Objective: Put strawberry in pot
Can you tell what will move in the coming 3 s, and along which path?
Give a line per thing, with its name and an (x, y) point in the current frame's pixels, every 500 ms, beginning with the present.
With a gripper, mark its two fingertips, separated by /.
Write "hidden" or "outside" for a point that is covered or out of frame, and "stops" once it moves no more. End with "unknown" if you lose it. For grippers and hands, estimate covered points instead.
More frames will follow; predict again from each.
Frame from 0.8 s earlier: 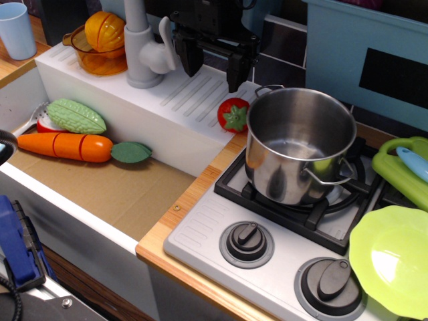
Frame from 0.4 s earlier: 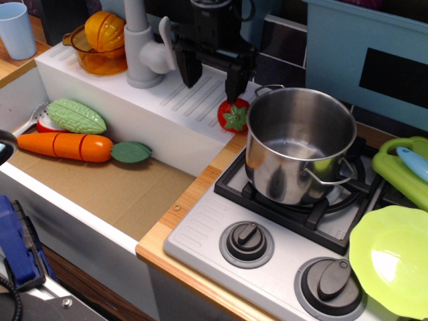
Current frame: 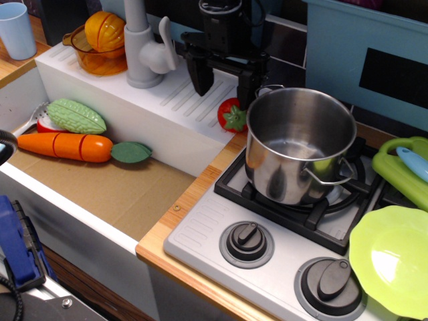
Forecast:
red toy strawberry: (234, 115) (234, 115) (232, 111) (229, 111) (212, 76) (232, 59) (305, 64)
black robot gripper: (202, 96)/(243, 110) (209, 101)/(249, 115) (211, 109)/(247, 118) (208, 114)/(242, 122) (189, 76)/(229, 89) (204, 58)/(253, 75) (274, 64)/(331, 82)

